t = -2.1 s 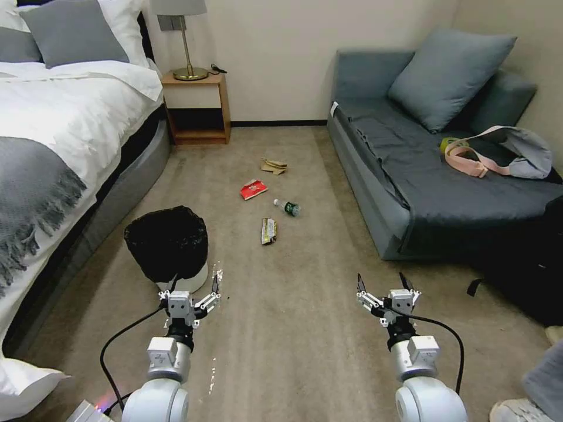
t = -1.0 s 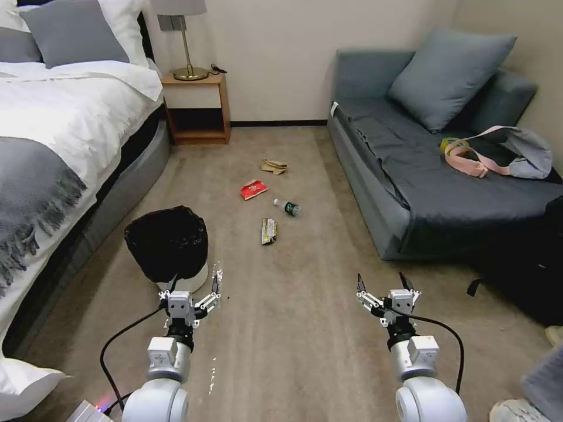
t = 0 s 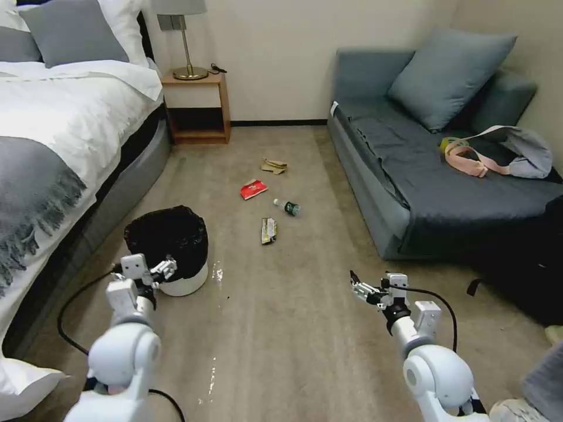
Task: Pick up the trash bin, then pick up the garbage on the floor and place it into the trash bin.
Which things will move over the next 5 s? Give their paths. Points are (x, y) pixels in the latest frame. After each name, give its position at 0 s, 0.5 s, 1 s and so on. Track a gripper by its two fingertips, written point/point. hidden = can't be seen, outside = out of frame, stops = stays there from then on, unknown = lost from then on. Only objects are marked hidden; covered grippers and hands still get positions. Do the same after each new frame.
white trash bin with black liner: (170, 250) (170, 250) (170, 250) (170, 250) (170, 250) (170, 250) (170, 250) (170, 250) (161, 249) (149, 248) (139, 246)
robot's left gripper: (129, 263)/(170, 255) (106, 252)/(148, 242) (106, 253)/(148, 243) (84, 237)/(126, 226) (92, 235)/(128, 221) (109, 238)/(138, 222) (117, 251)/(144, 235) (130, 254)/(144, 246) (131, 254)/(133, 253) (109, 239)/(111, 239) (98, 228)/(100, 228)
robot's right gripper: (388, 274)/(352, 273) (368, 281)/(336, 281) (369, 282)/(338, 282) (372, 279)/(340, 280) (373, 278)/(341, 280) (378, 283)/(346, 285) (376, 284)/(343, 286) (374, 285)/(341, 287) (368, 285)/(336, 287) (364, 282)/(332, 284) (365, 266)/(334, 267)

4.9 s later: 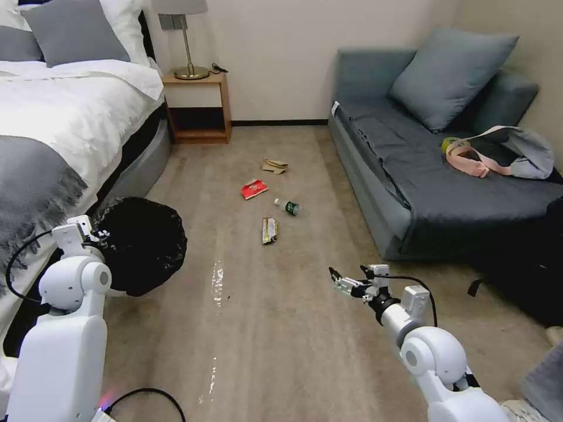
yellow and silver snack wrapper: (269, 231) (269, 231) (269, 233) (268, 242) (269, 252) (268, 264) (267, 278) (267, 296) (266, 319) (265, 346) (263, 371)
plastic bottle with green label: (289, 207) (289, 207) (289, 209) (289, 216) (290, 224) (290, 234) (291, 247) (292, 262) (293, 279) (294, 300) (294, 320)
red snack packet: (253, 189) (253, 189) (253, 190) (252, 197) (252, 205) (251, 212) (250, 222) (248, 234) (247, 248) (245, 265) (242, 282)
robot's left gripper: (97, 231)/(99, 231) (98, 226)/(101, 225) (104, 227)/(106, 227) (110, 228)/(113, 228) (107, 229)/(110, 229) (108, 230)/(111, 229) (106, 231)/(108, 230) stops
robot's right gripper: (363, 268)/(332, 269) (368, 269)/(337, 269) (368, 270)/(337, 271) (366, 273)/(335, 273) (364, 273)/(333, 274) (363, 274)/(332, 275) (361, 275)/(330, 276) (359, 276)/(329, 278) (354, 276)/(324, 279) (350, 278)/(320, 283) (342, 281)/(313, 288)

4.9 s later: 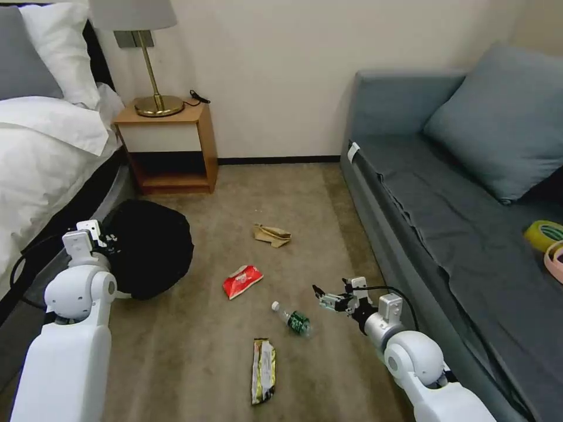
yellow and silver snack wrapper: (263, 371) (264, 373) (264, 373) (264, 373) (264, 373) (264, 373) (267, 374) (267, 373) (267, 367) (258, 320) (249, 272)
robot's right gripper: (345, 281)/(315, 287) (326, 277)/(299, 289) (290, 322)/(266, 344) (273, 341)/(252, 367) (267, 346)/(248, 375) (273, 351)/(255, 381) (278, 352)/(260, 381) (275, 359)/(263, 379) (270, 367)/(268, 371) (268, 352)/(268, 352) (251, 269)/(251, 269)

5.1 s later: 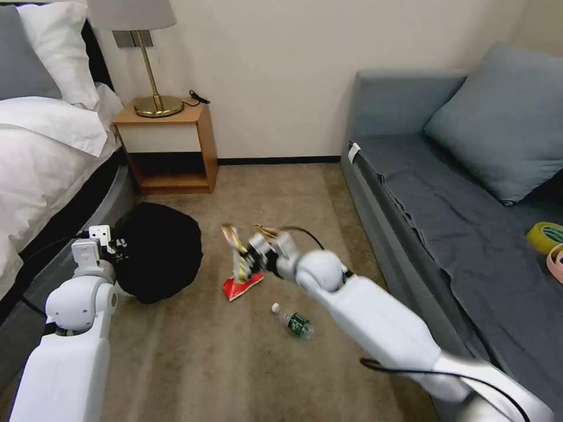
white trash bin with black liner: (156, 252) (164, 251) (172, 253) (167, 255) (162, 257) (159, 260) (158, 263) (157, 265) (157, 265) (157, 265) (162, 261)
yellow and silver snack wrapper: (238, 253) (187, 225) (157, 238) hidden hidden hidden hidden hidden hidden hidden hidden
plastic bottle with green label: (295, 322) (295, 322) (295, 322) (295, 322) (295, 322) (295, 322) (295, 322) (295, 322) (294, 322) (292, 312) (258, 260)
robot's left gripper: (116, 236)/(118, 235) (124, 233)/(127, 233) (134, 236)/(136, 236) (131, 237)/(133, 237) (118, 238)/(121, 238) (118, 244)/(121, 244) (116, 246)/(118, 246) (117, 248)/(119, 247) (118, 247)/(120, 247) (117, 247)/(119, 247) (121, 244)/(123, 243)
robot's right gripper: (240, 253)/(240, 254) (192, 226)/(192, 226) (165, 241)/(165, 242) (186, 239)/(171, 255) (231, 239)/(209, 263) (271, 271)/(252, 294) (299, 295)/(281, 317) (305, 308)/(288, 330) (301, 319)/(293, 329) (297, 315)/(294, 319) (263, 267)/(259, 271)

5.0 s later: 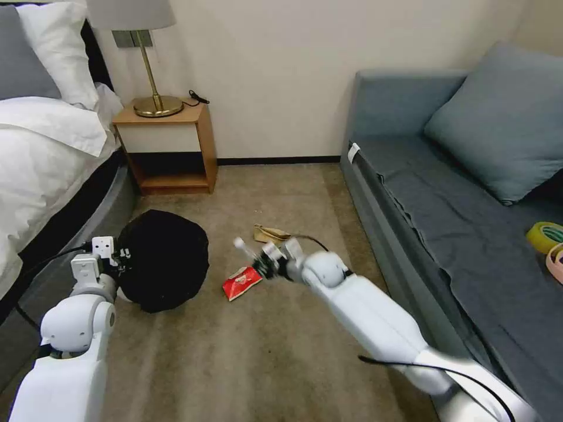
white trash bin with black liner: (162, 261) (165, 261) (168, 261) (168, 263) (170, 264) (172, 265) (156, 262) (148, 261) (144, 262) stops
plastic bottle with green label: (258, 260) (193, 233) (160, 242) (174, 247) hidden hidden hidden hidden hidden hidden hidden
red snack packet: (242, 283) (242, 283) (242, 283) (242, 283) (242, 283) (242, 283) (242, 283) (242, 284) (241, 286) (240, 288) (240, 296)
robot's left gripper: (121, 244)/(123, 243) (124, 240)/(126, 240) (128, 242)/(130, 242) (129, 245)/(132, 245) (135, 248)/(137, 248) (133, 249)/(135, 249) (117, 248)/(120, 247) (96, 248)/(99, 248) (87, 249)/(89, 249) (90, 249)/(92, 248) (98, 249)/(101, 249)
robot's right gripper: (263, 267)/(259, 271) (189, 234)/(184, 238) (159, 248)/(153, 253) (186, 255)/(181, 260) (188, 259)/(178, 268) (201, 254)/(179, 275) (224, 245)/(199, 265) (274, 239)/(249, 252) (289, 247)/(265, 259) (292, 251)/(268, 262) (291, 252)/(267, 264)

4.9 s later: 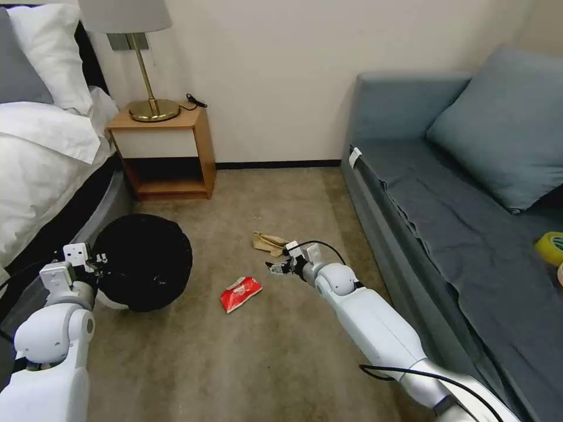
red snack packet: (240, 294) (239, 307) (238, 320) (236, 337) (234, 353) (233, 368) (232, 382) stops
robot's right gripper: (291, 252)/(267, 264) (290, 254)/(266, 266) (290, 254)/(267, 267) (289, 257)/(266, 270) (287, 260)/(264, 273) (287, 262)/(264, 276) (276, 273)/(255, 291) (261, 285)/(242, 309) (249, 325)/(235, 357) (235, 350)/(225, 386) (236, 355)/(226, 390)

